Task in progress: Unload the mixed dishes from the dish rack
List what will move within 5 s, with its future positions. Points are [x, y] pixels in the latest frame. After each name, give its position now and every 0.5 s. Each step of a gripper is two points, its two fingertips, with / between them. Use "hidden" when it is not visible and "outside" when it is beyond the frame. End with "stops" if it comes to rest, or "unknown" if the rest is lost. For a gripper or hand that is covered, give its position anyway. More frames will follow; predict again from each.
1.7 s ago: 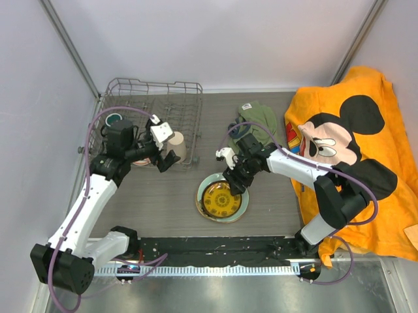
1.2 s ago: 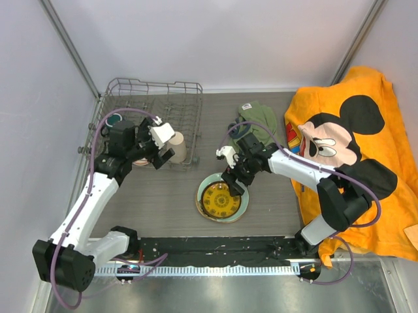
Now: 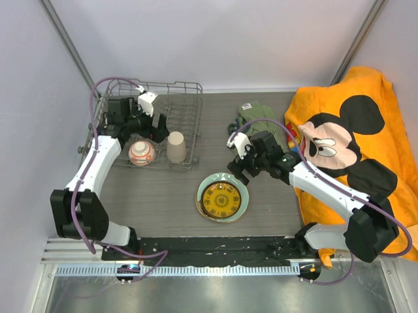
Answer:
beige cup: [176, 147] [176, 147] [176, 147] [176, 147] [176, 147] [176, 146] [175, 138] [182, 125] [192, 121] [193, 123] [192, 125]
robot's left gripper: [151, 123]/[169, 133] [164, 125]/[181, 135] [167, 129]/[185, 139] [170, 131]/[187, 142] [169, 133]/[186, 144] [172, 135]/[184, 143] [170, 126]/[182, 135] [170, 115]/[181, 119] [181, 114]/[185, 113] [181, 116]/[182, 113] [179, 118]/[180, 116]
robot's right gripper: [236, 176]/[249, 158] [237, 176]/[249, 158] [238, 177]/[250, 159] [238, 177]/[250, 159] [238, 177]/[250, 159] [239, 177]/[251, 159] [239, 178]/[251, 159] [229, 164]/[244, 146] [217, 134]/[234, 119] [214, 129]/[229, 116] [209, 129]/[219, 119]

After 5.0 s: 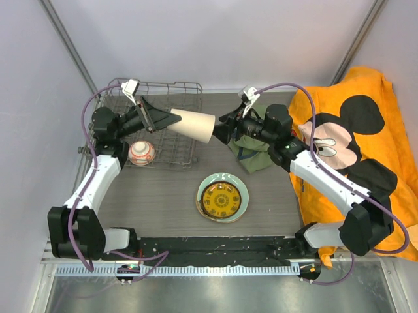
beige cup: [192, 125] [191, 126] [190, 127] [191, 127] [198, 128] [224, 143] [218, 157] [199, 170] [195, 180] [191, 185] [189, 186]
robot's left gripper: [179, 118]/[180, 116] [179, 120]/[179, 118] [178, 120]/[179, 119] [173, 122]/[176, 120] [162, 122]/[168, 119] [153, 119]/[165, 117] [134, 132]/[154, 136] [119, 138]/[141, 147] [111, 143]/[134, 154] [102, 148]/[125, 158] [100, 150]/[122, 160]
robot's right gripper: [209, 129]/[219, 119] [204, 128]/[208, 124] [204, 127]/[204, 127] [206, 126]/[206, 126] [220, 127]/[220, 126] [245, 140]/[245, 140] [235, 151]/[235, 150] [210, 162]/[211, 162] [202, 170]/[202, 169] [198, 175]/[198, 174] [195, 175]/[195, 174]

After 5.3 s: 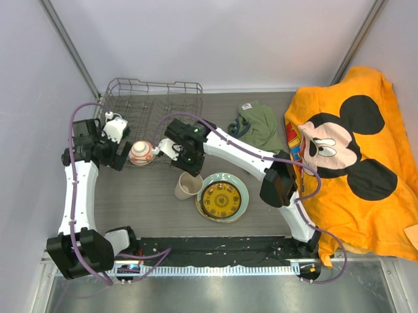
beige cup: [188, 185] [190, 186] [189, 186] [187, 185] [179, 184] stops
robot's left gripper: [100, 151]/[123, 161] [101, 153]/[123, 163] [101, 154]/[123, 164] [100, 155]/[122, 165] [99, 156]/[121, 166] [99, 157]/[121, 167] [101, 157]/[122, 167] [104, 152]/[126, 161] [101, 138]/[124, 142] [100, 124]/[122, 126] [104, 120]/[125, 125]
robot's right gripper: [194, 176]/[195, 173] [193, 177]/[195, 171] [191, 176]/[193, 170] [189, 178]/[190, 172] [187, 177]/[188, 171] [186, 177]/[188, 170] [186, 177]/[188, 167] [185, 166]/[189, 153] [199, 152]/[207, 136] [216, 152]/[226, 135] [226, 157]/[237, 142]

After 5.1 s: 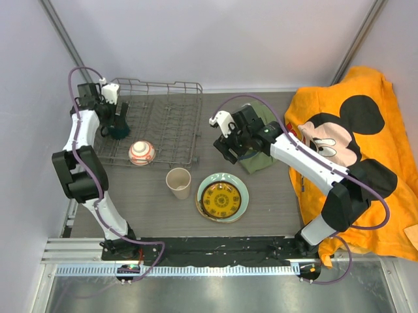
robot's left gripper: [104, 119]/[125, 124] [103, 114]/[123, 120] [106, 116]/[124, 124] [100, 119]/[117, 130] [103, 123]/[117, 135] [106, 126]/[118, 138] [107, 131]/[117, 144] [106, 131]/[115, 144] [106, 132]/[111, 138] [108, 133]/[109, 135] [111, 136]/[112, 138]
robot's right gripper: [226, 157]/[236, 143] [225, 159]/[235, 143] [226, 159]/[236, 144] [226, 161]/[236, 145] [226, 163]/[236, 148] [227, 165]/[236, 150] stops

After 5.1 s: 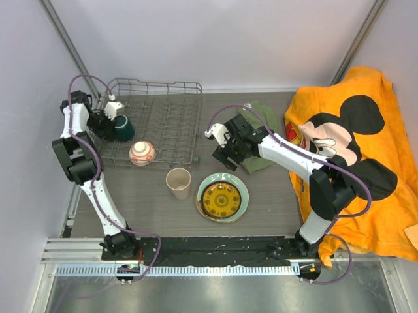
dark green mug: [121, 128] [129, 121] [135, 116] [140, 116] [144, 111] [159, 103] [175, 103] [191, 102] [195, 104] [194, 106] [193, 108]
robot's left gripper: [113, 137]/[115, 138] [121, 131]/[123, 132] [132, 132]/[134, 132] [141, 133]/[141, 133] [143, 129]/[143, 129] [158, 117]/[158, 117] [178, 122]/[178, 123] [187, 119]/[187, 120] [193, 122]/[192, 123] [193, 125]/[193, 126] [198, 129]/[195, 137]
robot's right gripper: [227, 167]/[236, 152] [227, 167]/[236, 152] [213, 152]/[224, 139] [201, 137]/[213, 125] [192, 125]/[204, 115] [194, 113]/[205, 105] [195, 107]/[203, 101] [193, 109]/[198, 105] stops

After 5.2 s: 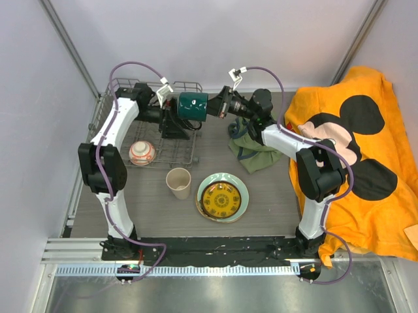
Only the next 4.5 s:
dark green mug: [193, 108] [196, 111] [197, 121] [194, 140] [190, 164] [187, 190] [185, 209] [185, 214] [182, 214] [180, 213]
robot's left gripper: [193, 128]/[190, 137] [161, 118]/[161, 126] [129, 115]/[133, 119] [124, 114]/[135, 110] [113, 116]/[130, 112] [112, 120]/[130, 117] [114, 124]/[131, 121] [115, 128]/[132, 125] [117, 130]/[134, 128] [118, 131]/[134, 129]
robot's right gripper: [196, 107]/[197, 107] [200, 113]/[201, 112] [204, 115]/[205, 114] [202, 130]/[203, 129] [190, 156]/[191, 154] [188, 182]/[188, 180] [185, 199]/[185, 196] [185, 205]/[185, 203] [182, 203]/[182, 201] [180, 204]/[180, 202]

